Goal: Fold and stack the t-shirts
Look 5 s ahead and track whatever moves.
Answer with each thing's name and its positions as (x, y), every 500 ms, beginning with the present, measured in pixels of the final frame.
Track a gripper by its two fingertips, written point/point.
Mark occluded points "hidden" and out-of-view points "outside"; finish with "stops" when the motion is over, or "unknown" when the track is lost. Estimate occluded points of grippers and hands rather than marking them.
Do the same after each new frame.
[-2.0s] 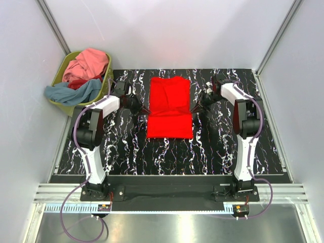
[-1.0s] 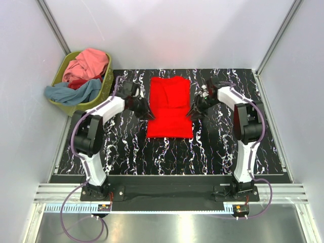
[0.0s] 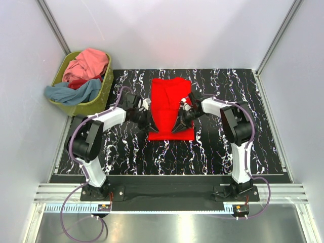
red t-shirt: (171, 109) (171, 110) (171, 111) (170, 112) (170, 112) (170, 112) (170, 112) (170, 112) (170, 112) (170, 114) (171, 124)
left gripper: (159, 131)/(156, 133) (151, 141)/(148, 142) (153, 130)/(151, 132) (156, 119)/(153, 121) (155, 116)/(153, 118) (148, 120)/(145, 123) (149, 141)/(145, 147) (149, 143)/(146, 149) (149, 139)/(147, 145) (148, 142)/(148, 144) (147, 148)/(146, 150)
right gripper: (172, 132)/(174, 133) (177, 139)/(179, 141) (180, 130)/(182, 132) (183, 120)/(185, 122) (186, 115)/(188, 117) (197, 116)/(201, 123) (192, 138)/(197, 148) (190, 141)/(195, 150) (189, 138)/(193, 146) (191, 141)/(192, 144) (194, 150)/(195, 153)

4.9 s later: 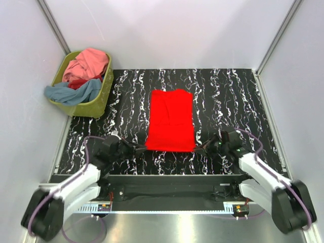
red t-shirt: (171, 121) (172, 135) (172, 138) (170, 130) (170, 123) (170, 120) stops
left gripper: (147, 147)/(147, 148) (143, 154)/(143, 156) (142, 152)/(141, 154) (150, 118)/(149, 120) (154, 102)/(153, 104) (155, 96)/(153, 98) (151, 89)/(147, 93) (162, 104)/(159, 106) (158, 98)/(155, 100) (162, 96)/(160, 98) (160, 94)/(157, 97)
right gripper: (194, 148)/(195, 150) (197, 161)/(198, 163) (198, 162)/(199, 164) (195, 132)/(196, 134) (196, 118)/(197, 119) (199, 109)/(201, 113) (204, 99)/(207, 107) (178, 109)/(181, 113) (186, 119)/(188, 122) (187, 112)/(189, 114) (188, 106)/(191, 108)

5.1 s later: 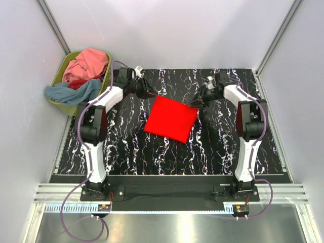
red t-shirt: (171, 119) (170, 119) (169, 121) (170, 123) (172, 123) (172, 124) (172, 124) (172, 124) (184, 123) (205, 123) (226, 125)
left gripper: (158, 94)/(155, 97) (157, 112)/(155, 114) (164, 110)/(161, 112) (159, 131)/(156, 132) (154, 129)/(151, 131) (151, 123)/(148, 125) (149, 127)/(146, 129) (149, 128)/(145, 130) (150, 128)/(147, 130) (152, 128)/(148, 130) (153, 127)/(149, 130)
right gripper: (189, 105)/(191, 107) (179, 129)/(182, 132) (173, 125)/(177, 128) (175, 137)/(179, 140) (176, 137)/(183, 141) (186, 122)/(197, 130) (190, 118)/(200, 127) (191, 119)/(197, 124) (204, 123)/(207, 125) (226, 126)/(228, 129) (248, 130)/(249, 134)

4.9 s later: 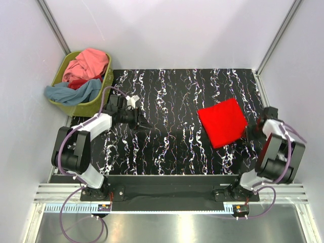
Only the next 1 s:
red t-shirt: (223, 123) (245, 139) (255, 146)
right gripper: (245, 129)/(246, 132) (269, 139)/(271, 143) (283, 141)/(283, 147)

